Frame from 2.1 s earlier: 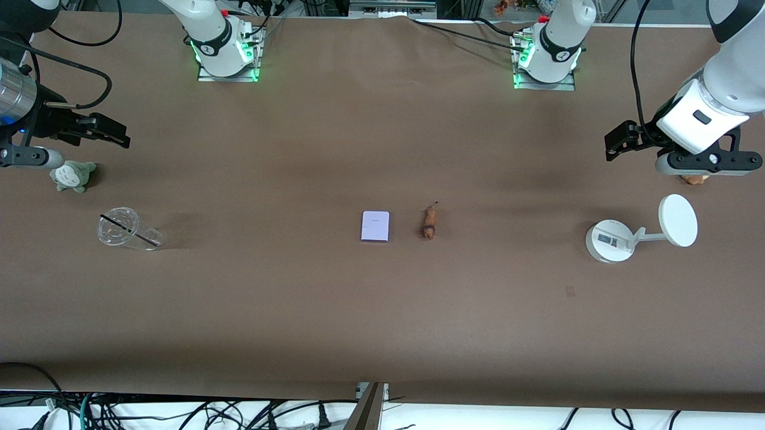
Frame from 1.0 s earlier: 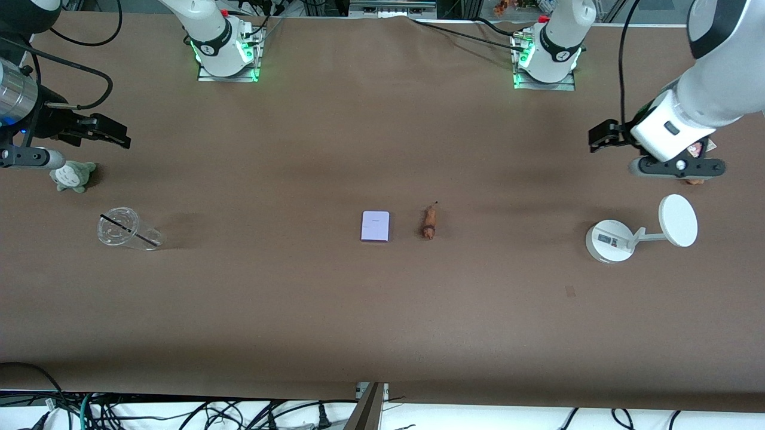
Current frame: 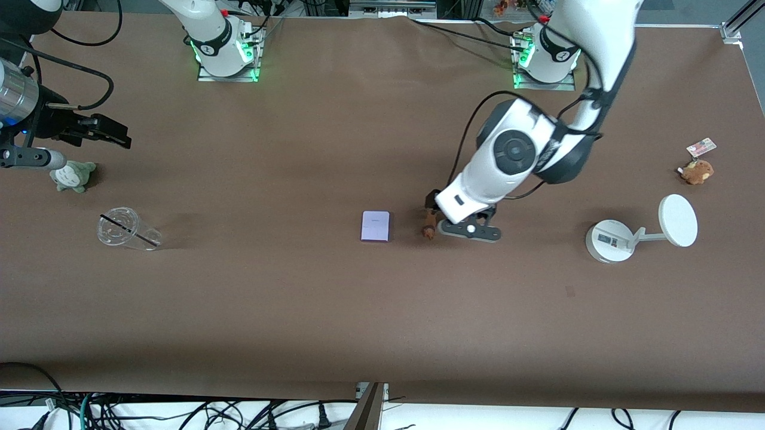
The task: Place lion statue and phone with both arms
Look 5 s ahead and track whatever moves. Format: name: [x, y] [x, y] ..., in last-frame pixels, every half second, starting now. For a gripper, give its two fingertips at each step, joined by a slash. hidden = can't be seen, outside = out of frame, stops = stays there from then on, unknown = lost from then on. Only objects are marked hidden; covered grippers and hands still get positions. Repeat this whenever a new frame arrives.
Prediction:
small brown lion statue: [429, 222] hidden hidden hidden hidden hidden [570, 243] [558, 240] stops
robot's left gripper: [433, 210]/[467, 217] [416, 218]/[447, 226] [418, 220]/[441, 227] [432, 225]/[443, 228] [509, 225]/[522, 225] [566, 231]/[580, 231] [559, 241]/[571, 241] [551, 242]/[563, 242] [549, 240]/[577, 240] [574, 205]/[617, 206] [611, 168]/[660, 169]
robot's right gripper: [83, 142]/[128, 144] [83, 142]/[128, 144] [84, 142]/[129, 145] [91, 145]/[135, 147] [131, 149]/[175, 150] [182, 156]/[226, 155] [256, 176]/[296, 175] [318, 197]/[353, 196] [345, 213]/[377, 210] [352, 226]/[383, 223] [356, 232]/[387, 228]

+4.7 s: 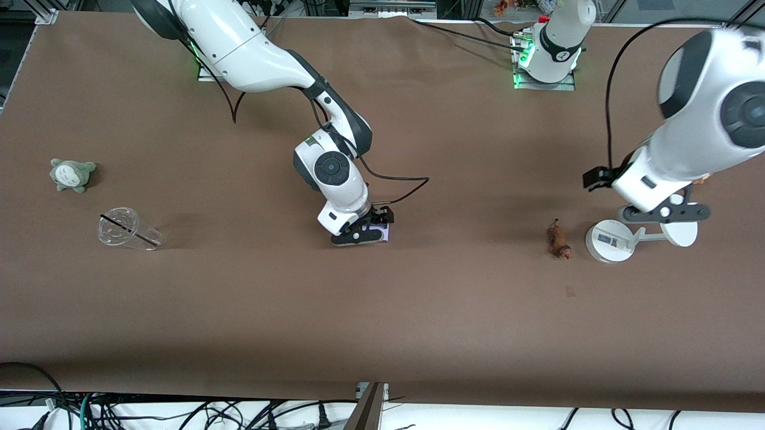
lavender folded phone: [375, 226] [375, 226] [371, 226] [337, 227] [300, 227] [251, 224] [203, 221] [196, 227] [201, 234] stops
robot's left gripper: [591, 186]/[637, 185] [625, 165]/[673, 168] [642, 160]/[691, 162] [645, 150]/[695, 152] [641, 148]/[690, 150] stops
robot's right gripper: [354, 229]/[384, 226] [359, 233]/[389, 230] [359, 234]/[388, 231] [355, 238]/[382, 236] [267, 229]/[299, 226] [187, 217]/[220, 212] [172, 223]/[203, 217] [184, 234]/[212, 228] [188, 243]/[215, 238] [184, 247]/[211, 242] [180, 250]/[209, 244]

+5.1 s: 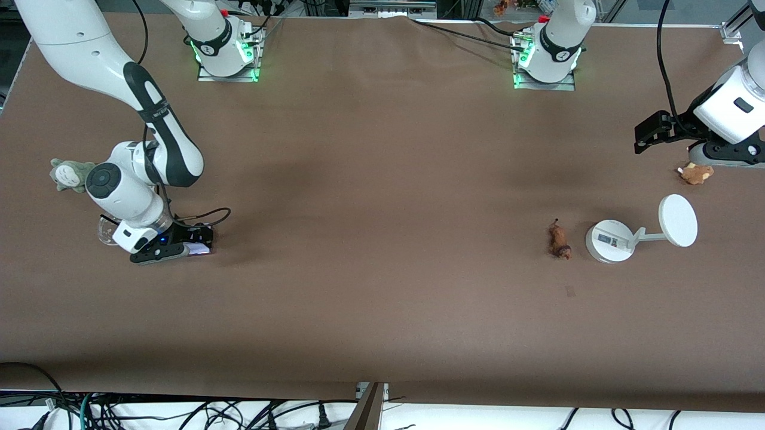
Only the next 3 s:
robot's right gripper: [176, 252]/[208, 246] [151, 239]/[186, 231] [132, 204]/[171, 197] [103, 153]/[149, 148] [106, 140]/[153, 133] [104, 126]/[150, 120] [103, 126]/[150, 119]

